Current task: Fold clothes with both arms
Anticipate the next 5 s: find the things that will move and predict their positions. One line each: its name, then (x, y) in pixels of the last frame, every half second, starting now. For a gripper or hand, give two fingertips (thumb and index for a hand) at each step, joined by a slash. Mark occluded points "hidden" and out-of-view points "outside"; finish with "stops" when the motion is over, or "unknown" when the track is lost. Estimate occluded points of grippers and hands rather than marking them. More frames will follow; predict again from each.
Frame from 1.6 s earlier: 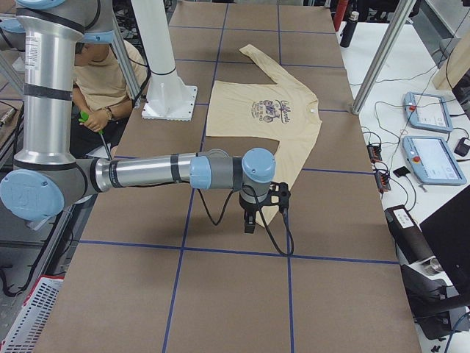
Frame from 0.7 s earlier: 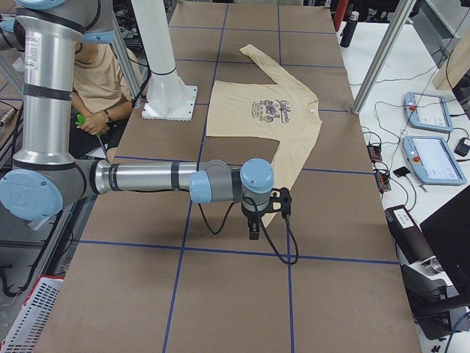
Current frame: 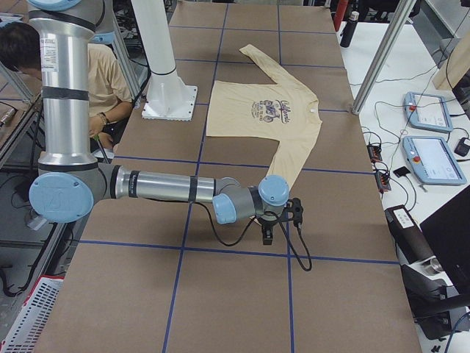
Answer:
green-handled reacher tool: (98, 143) hidden hidden hidden hidden (59, 163) (62, 166) (67, 171) (73, 176) (76, 179) (76, 180)
hand on the left: (84, 125)/(83, 132) outside outside outside (62, 126)/(62, 135) (52, 140)/(49, 148) outside outside outside outside outside
robot's right gripper: (265, 216)/(266, 239) (269, 214)/(268, 236) (270, 213)/(269, 232) (269, 215)/(267, 233) (268, 217)/(266, 233) (267, 218)/(265, 233) (266, 220)/(265, 233) (266, 225)/(265, 228) (267, 217)/(267, 217) (276, 194)/(276, 194) (293, 140)/(293, 140)

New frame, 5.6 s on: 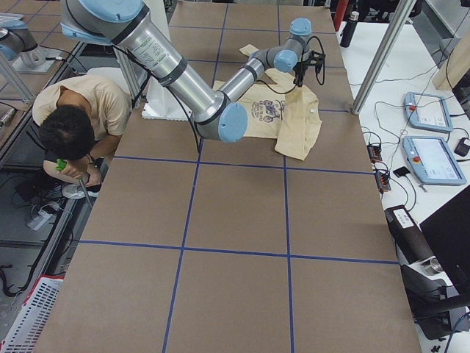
hand on the left: (63, 164)/(58, 172) (62, 163)/(56, 172) (58, 163)/(53, 172) (54, 163)/(48, 171) (50, 163)/(44, 170) stops
robot's left gripper: outside outside outside outside (266, 3)/(262, 4) (261, 17)/(259, 20) (255, 33)/(253, 37) (253, 41)/(252, 44) (252, 44)/(251, 46) stops
robot's right gripper: (300, 87)/(300, 87) (297, 60)/(297, 60) (293, 58)/(293, 58) (297, 56)/(297, 56) (300, 45)/(298, 54) (301, 52)/(297, 65) (309, 79)/(303, 94) (308, 90)/(304, 107) stops

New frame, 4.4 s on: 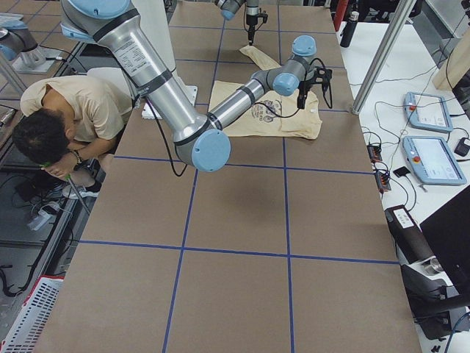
robot's left gripper: (252, 44)/(250, 47) (251, 44)/(250, 47) (250, 45)/(249, 47) (250, 46)/(249, 47) (248, 46)/(248, 46) (254, 47)/(254, 47) (276, 57)/(276, 57) (288, 74)/(288, 74) (295, 86)/(295, 86) (292, 96)/(292, 96) (286, 103)/(286, 103)
robot's right gripper: (307, 92)/(302, 108) (307, 91)/(302, 108) (307, 90)/(302, 107) (307, 90)/(302, 107) (307, 90)/(302, 106) (312, 97)/(307, 114) (317, 120)/(313, 138) (317, 136)/(314, 154) stops

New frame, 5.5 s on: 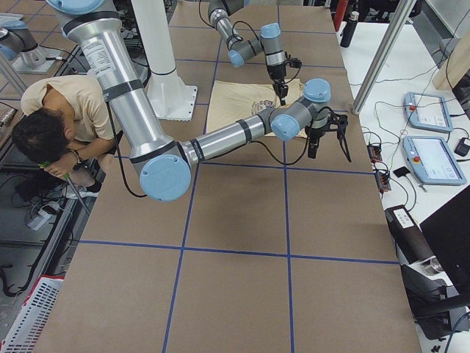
green-handled reacher tool: (69, 182) (69, 182) (69, 182) (69, 182) (69, 182) (69, 182) (69, 182) (69, 183) (70, 183) (71, 183) (80, 170)
hand on the left: (49, 163)/(43, 169) (49, 163)/(43, 169) (49, 163)/(43, 169) (49, 163)/(43, 169) (49, 163)/(42, 169) (48, 163)/(42, 169) (48, 163)/(42, 170) (49, 163)/(42, 170) (50, 163)/(44, 171) (52, 162)/(46, 172) (65, 150)/(59, 160)
robot's left gripper: (284, 106)/(284, 106) (283, 108)/(286, 109) (278, 98)/(282, 98) (272, 80)/(274, 81) (264, 58)/(263, 59) (261, 52)/(260, 54) stops
robot's right gripper: (317, 139)/(313, 157) (316, 138)/(312, 156) (296, 125)/(289, 142) (259, 123)/(250, 138) (231, 125)/(220, 139) (219, 122)/(207, 134) (217, 123)/(206, 134) (216, 127)/(206, 136) (215, 128)/(206, 137) (214, 129)/(206, 137) (212, 131)/(206, 137)

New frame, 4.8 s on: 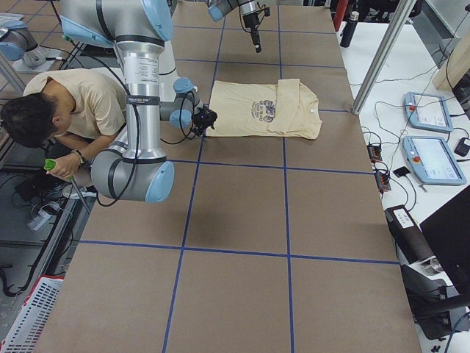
green-handled reacher tool: (71, 182) (91, 155) (99, 140) (100, 131) (99, 131) (96, 133) stops
hand on the left: (54, 162)/(47, 172) (79, 136)/(73, 145) (89, 120)/(83, 127) (89, 108)/(84, 114) (85, 108)/(81, 115) (80, 112)/(76, 119) stops
robot's left gripper: (260, 52)/(259, 53) (261, 51)/(260, 53) (260, 53)/(260, 54) (239, 64)/(241, 66) (221, 74)/(223, 77) (217, 77)/(219, 80) (217, 78)/(218, 81) (216, 80)/(218, 83) stops

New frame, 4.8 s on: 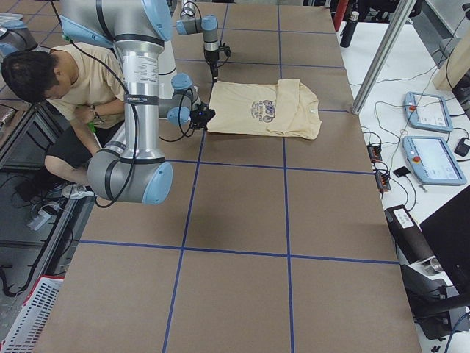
cream long-sleeve printed shirt: (264, 109) (262, 108) (260, 108) (257, 107) (252, 105) (261, 108) (267, 109) (273, 109) (276, 110) stops
hand on the left: (77, 110)/(76, 116) (82, 110)/(79, 116) (87, 110)/(83, 117) (90, 110)/(85, 117) (86, 111)/(82, 118) (77, 108)/(75, 115) (80, 108)/(78, 115) (85, 109)/(82, 115) stops
robot's left gripper: (215, 81)/(216, 83) (215, 82)/(215, 82) (215, 79)/(215, 79) (210, 71)/(210, 71) (202, 65)/(202, 65) (224, 60)/(224, 60) (257, 60)/(257, 60) (276, 60)/(276, 60) (285, 66)/(285, 66) (291, 72)/(291, 72) (293, 74)/(294, 75)
robot's right gripper: (206, 130)/(206, 130) (206, 130)/(206, 130) (206, 130)/(206, 131) (199, 126)/(199, 126) (194, 118)/(194, 118) (221, 118)/(221, 118) (254, 117)/(254, 117) (277, 126)/(276, 126) (291, 131)/(291, 131) (297, 137)/(297, 137) (299, 138)/(296, 140)

